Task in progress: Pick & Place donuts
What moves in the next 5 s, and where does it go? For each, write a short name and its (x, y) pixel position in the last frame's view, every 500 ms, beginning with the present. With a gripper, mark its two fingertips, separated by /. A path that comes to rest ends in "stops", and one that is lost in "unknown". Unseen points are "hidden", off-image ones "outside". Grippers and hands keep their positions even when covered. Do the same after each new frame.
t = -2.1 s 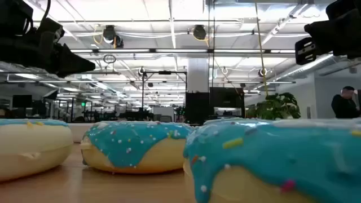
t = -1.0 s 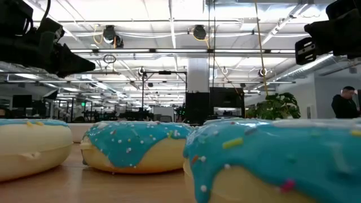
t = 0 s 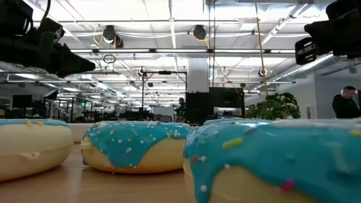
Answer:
robot's left gripper: (97, 68)/(97, 67) (97, 68)/(97, 67) (97, 68)/(97, 67) (97, 67)/(97, 66) (98, 53)/(98, 51) (98, 53)/(98, 52) (98, 51)/(98, 49) stops
robot's right gripper: (311, 53)/(311, 53) (311, 53)/(311, 53) (311, 53)/(311, 53) (311, 52)/(311, 52) (295, 35)/(295, 36) (325, 30)/(323, 32) outside outside outside outside/(360, 140) outside

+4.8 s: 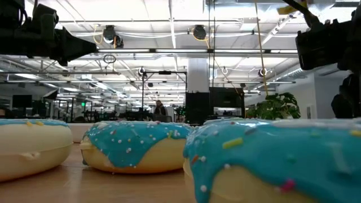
chocolate-drizzled donut: hidden hidden (347, 126) (332, 84) (293, 76) (270, 91) (269, 107) (269, 118) (270, 126) (270, 121) hidden
robot's right gripper: outside outside (355, 158)/(355, 158) (340, 99)/(339, 100) (289, 85)/(289, 85) (273, 101)/(274, 101) (273, 122)/(273, 122) (277, 133)/(277, 133) (275, 136)/(275, 136) (271, 128)/(271, 129) (273, 130)/(272, 129)

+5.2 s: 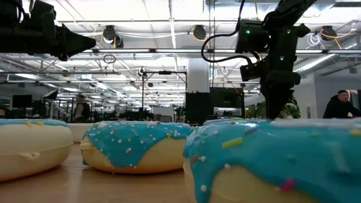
robot's left gripper: (98, 43)/(98, 42) (98, 44)/(98, 43) (98, 45)/(98, 44) (98, 45)/(98, 44) (98, 49)/(98, 48) (98, 50)/(98, 49) (98, 51)/(98, 49) (98, 50)/(98, 48) stops
robot's right gripper: (271, 129)/(270, 128) (263, 111)/(263, 114) (269, 75)/(261, 85) (290, 53)/(274, 66) (311, 20)/(295, 35) (292, 27)/(278, 41) outside/(251, 5) (270, 38)/(253, 50) (316, 91)/(285, 93) (328, 126)/(291, 123) (340, 153)/(289, 144)

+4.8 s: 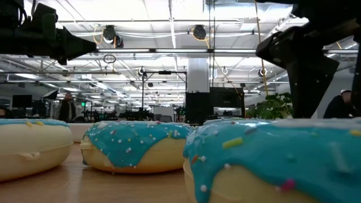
pink frosted donut: hidden hidden hidden (333, 91) (323, 41) (307, 31) (292, 55) (299, 80) (312, 107) (317, 118) (316, 119)
robot's right gripper: (346, 148)/(296, 141) (353, 178)/(295, 164) (346, 198)/(306, 185) (312, 116)/(310, 116) (309, 67)/(308, 68) (303, 54)/(302, 55) (294, 75)/(294, 76) (305, 105)/(304, 106) (319, 126)/(318, 126) (313, 133)/(313, 133) (311, 133)/(310, 133)

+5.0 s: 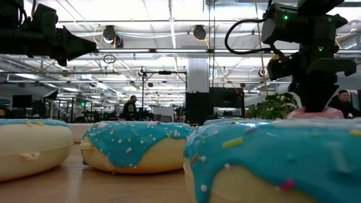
pink frosted donut: (316, 119) (320, 128) (319, 127) (316, 119) (315, 124) (315, 126) (315, 126) (315, 126) (324, 126) (326, 127) hidden
robot's right gripper: (311, 133)/(310, 133) (319, 143)/(319, 143) (319, 143)/(316, 143) (314, 131)/(309, 132) (329, 133)/(320, 133) (307, 111)/(299, 114) (284, 109)/(282, 109) (294, 121)/(294, 121) (300, 129)/(300, 129) (302, 129)/(302, 129) (305, 140)/(305, 140)

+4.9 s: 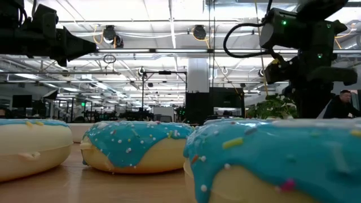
robot's left gripper: (98, 48)/(98, 46) (98, 48)/(98, 46) (98, 48)/(98, 46) (98, 49)/(98, 47) (98, 54)/(98, 53) (98, 54)/(98, 53) (99, 59)/(99, 58) (128, 24)/(127, 22) (171, 10)/(171, 7) (185, 65)/(184, 58) (174, 110)/(159, 97)
robot's right gripper: (307, 140)/(307, 140) (290, 129)/(290, 129) (262, 105)/(262, 105) (274, 70)/(274, 70) (292, 37)/(292, 37) (300, 21)/(300, 21) (309, 29)/(309, 29) (306, 41)/(306, 41) (316, 26)/(316, 26) stops

